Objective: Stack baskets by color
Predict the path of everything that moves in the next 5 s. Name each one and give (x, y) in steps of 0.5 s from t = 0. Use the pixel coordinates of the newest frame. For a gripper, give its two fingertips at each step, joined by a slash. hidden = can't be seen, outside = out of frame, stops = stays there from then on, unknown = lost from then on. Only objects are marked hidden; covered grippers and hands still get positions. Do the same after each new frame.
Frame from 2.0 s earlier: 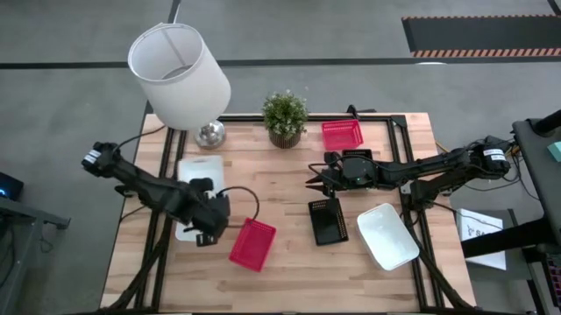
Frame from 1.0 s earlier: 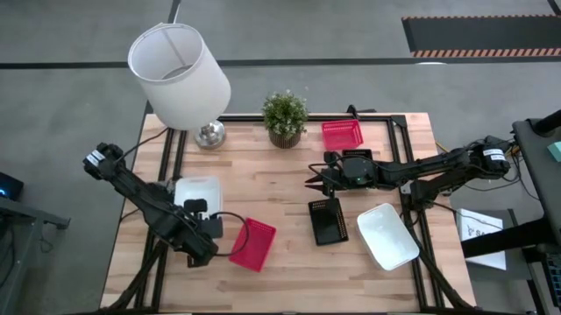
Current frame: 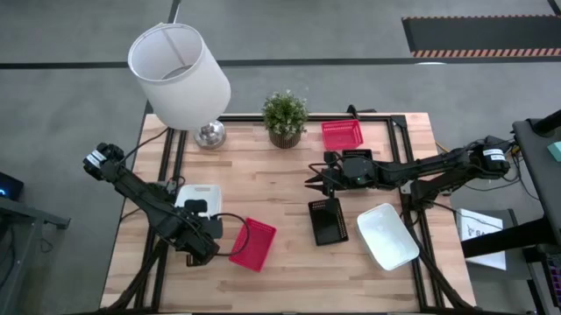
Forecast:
white basket: (197, 212) (199, 213) (197, 210) (198, 201) (199, 200) (199, 201) (200, 203) (203, 211) stops
white basket: (199, 214) (199, 214) (197, 211) (198, 204) (199, 202) (199, 202) (200, 205) (203, 212) stops
robot's left gripper: (206, 231)/(206, 239) (201, 231)/(201, 240) (197, 230)/(197, 231) (203, 223)/(203, 223) (203, 223)/(203, 223) (209, 220)/(210, 227) (210, 210)/(212, 216) (207, 224)/(209, 230) (246, 225)/(244, 232) (239, 211)/(239, 218) (231, 196)/(232, 204)
robot's right gripper: (305, 185)/(305, 183) (304, 185)/(304, 183) (304, 185)/(304, 183) (304, 185)/(304, 183) (304, 185)/(304, 183) (304, 185)/(304, 183) (305, 185)/(305, 183) (305, 185)/(305, 183) (303, 186)/(303, 184) (301, 187)/(302, 185) (327, 177)/(328, 175)

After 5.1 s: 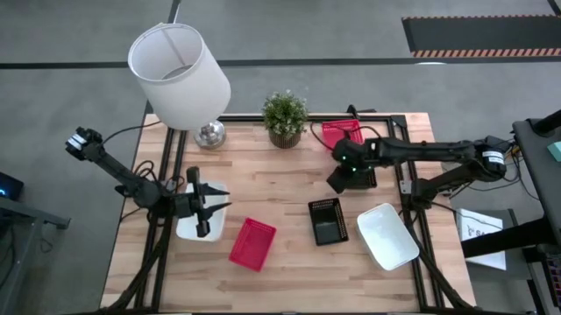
black basket: (328, 221) (328, 221) (328, 221) (328, 221) (327, 222) (327, 222) (327, 225) (331, 199) (351, 169) (361, 158) (360, 161)
robot's right gripper: (333, 176)/(335, 173) (358, 189)/(361, 179) (338, 195)/(341, 189) (338, 212)/(343, 209) (337, 217)/(345, 211) (334, 218)/(339, 215) (334, 212)/(334, 212) (332, 186)/(332, 186) (359, 157)/(359, 157) (373, 149)/(373, 149) (366, 156)/(366, 156)

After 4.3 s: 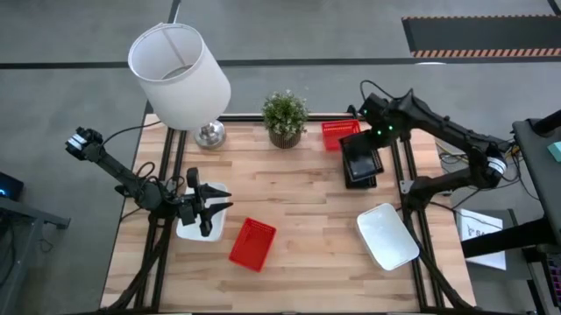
black basket: (361, 157) (360, 160) (359, 163) (359, 166) stops
robot's left gripper: (231, 195)/(233, 202) (231, 195)/(233, 202) (231, 195)/(233, 202) (231, 195)/(233, 202) (232, 196)/(233, 203) (237, 196)/(239, 203) (242, 201)/(244, 208) stops
robot's right gripper: (370, 148)/(370, 148) (366, 154)/(366, 154) (366, 157)/(367, 157) (370, 158)/(375, 158) (353, 142)/(353, 142) (338, 152)/(338, 152) (320, 184)/(320, 184) (304, 193)/(306, 185) (312, 178)/(318, 169) (324, 147)/(331, 141) (320, 148)/(327, 142)

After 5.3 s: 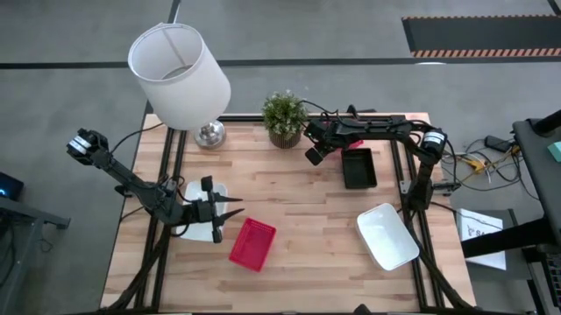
pink basket: (342, 136) (339, 131) (326, 144) (292, 185) (274, 205) (259, 221) stops
robot's left gripper: (243, 200)/(244, 208) (242, 200)/(244, 208) (242, 200)/(244, 207) (243, 198)/(244, 205) (244, 208)/(245, 216) (246, 220)/(245, 228) (253, 228)/(253, 236) (261, 233)/(260, 241) (269, 240)/(269, 248) (278, 240)/(278, 248) (280, 230)/(282, 241)
robot's right gripper: (321, 147)/(325, 144) (329, 141)/(329, 141) (328, 165)/(328, 165) (304, 206)/(304, 206) (284, 233)/(284, 233) (277, 242)/(276, 239) (278, 244)/(275, 236) (294, 249)/(291, 241) (303, 237)/(300, 230) (328, 223)/(325, 215) (336, 215)/(334, 208)

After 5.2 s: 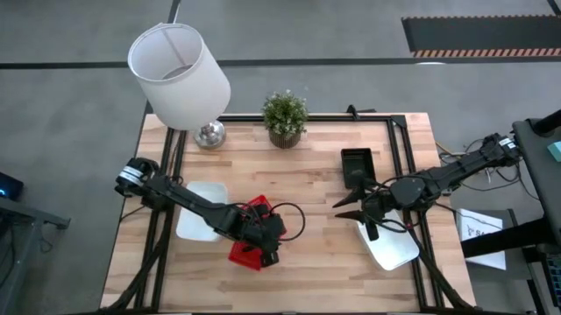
pink basket: (261, 221) (258, 228) (250, 231) (244, 233) (249, 236) (253, 235) (256, 231) (258, 229) (264, 218) (269, 207) (273, 200)
pink basket: (252, 244) (250, 242) (247, 242) (245, 241) (248, 243) (252, 241) (255, 234) (258, 231) (264, 219) (269, 208) (273, 201)
robot's left gripper: (278, 232)/(280, 243) (271, 243)/(271, 244) (238, 257)/(238, 257) (234, 256)/(234, 256) (233, 263)/(233, 263) (242, 261)/(242, 261) (249, 249)/(245, 255) (244, 262)/(240, 269) (257, 229)/(257, 229) (257, 236)/(257, 236) (239, 201)/(239, 201)
robot's right gripper: (335, 215)/(333, 208) (335, 215)/(333, 208) (335, 215)/(333, 208) (335, 216)/(333, 208) (335, 216)/(333, 209) (335, 216)/(333, 209) (335, 216)/(333, 209) (335, 216)/(333, 209) (335, 216)/(333, 209) (331, 210)/(329, 203) (326, 185)/(325, 179)

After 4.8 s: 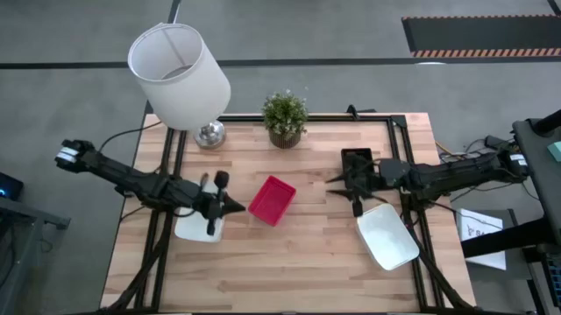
white basket: (387, 236) (387, 236) (387, 236) (387, 236) (387, 236) (373, 234) (359, 233) (339, 228) (318, 229) (305, 247) (298, 252)
robot's left gripper: (246, 210)/(246, 210) (234, 195)/(234, 195) (232, 187)/(232, 187) (228, 182)/(228, 182) (229, 182)/(229, 182) (229, 182)/(229, 182) (231, 188)/(231, 188) (240, 193)/(240, 194) (262, 217)/(259, 226) (276, 243)/(269, 251) (275, 255)/(268, 260)
robot's right gripper: (326, 191)/(325, 184) (325, 180)/(325, 174) (339, 202)/(339, 196) (398, 241)/(397, 232) (407, 268)/(402, 257) (395, 270)/(390, 260) (375, 266)/(374, 264) (360, 254)/(360, 254) (343, 252)/(343, 252) (335, 269)/(334, 269) (332, 268)/(332, 268)

